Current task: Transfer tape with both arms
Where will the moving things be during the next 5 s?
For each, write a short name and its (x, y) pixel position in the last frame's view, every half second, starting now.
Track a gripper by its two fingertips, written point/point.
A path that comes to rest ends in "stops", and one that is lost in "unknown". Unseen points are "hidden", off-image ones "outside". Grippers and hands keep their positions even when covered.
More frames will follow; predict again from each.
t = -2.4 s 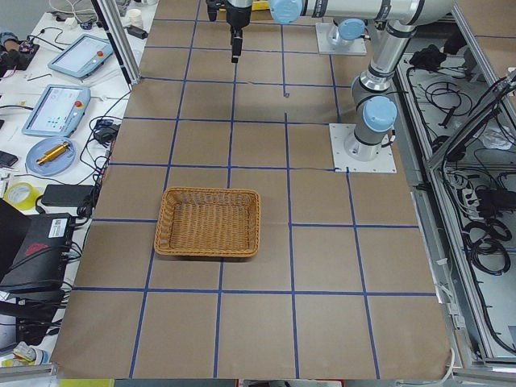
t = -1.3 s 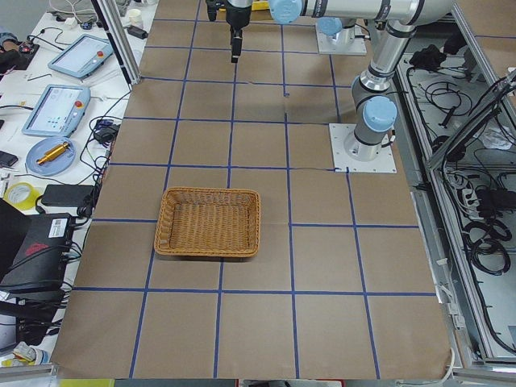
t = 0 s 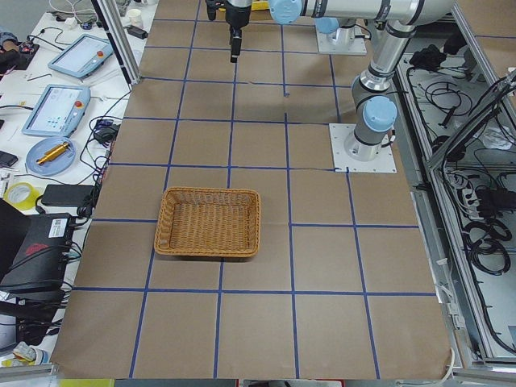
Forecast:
yellow tape roll: hidden hidden hidden (227, 24) (235, 47) (244, 67) (248, 79) stops
robot's left gripper: (233, 63)/(232, 47) (233, 63)/(232, 47) (233, 63)/(232, 47) (233, 63)/(232, 47) (233, 63)/(232, 47) (233, 63)/(232, 47) (234, 64)/(232, 47) (228, 67)/(227, 51) (229, 70)/(228, 54) (236, 74)/(236, 59) (244, 84)/(244, 70)
robot's right gripper: outside outside outside (226, 27)/(227, 24) (233, 71)/(236, 68) (240, 83)/(242, 81) (243, 84)/(246, 81) (223, 56)/(232, 47) (222, 5)/outside outside outside

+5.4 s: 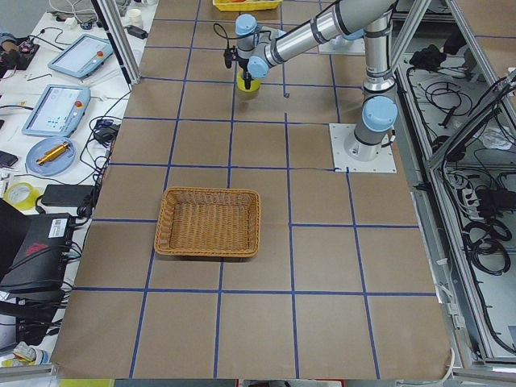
yellow tape roll: (248, 79) (248, 79) (239, 98) (228, 120) (216, 141) (215, 181) (216, 219) stops
robot's left gripper: (248, 90)/(248, 76) (250, 89)/(250, 84) (236, 83)/(237, 80) (214, 97)/(215, 94) (213, 165)/(214, 160) (212, 217)/(214, 212) (211, 232)/(213, 226) (199, 192)/(204, 177) (210, 103)/(212, 90) (236, 64)/(235, 53) (236, 62)/(235, 51)

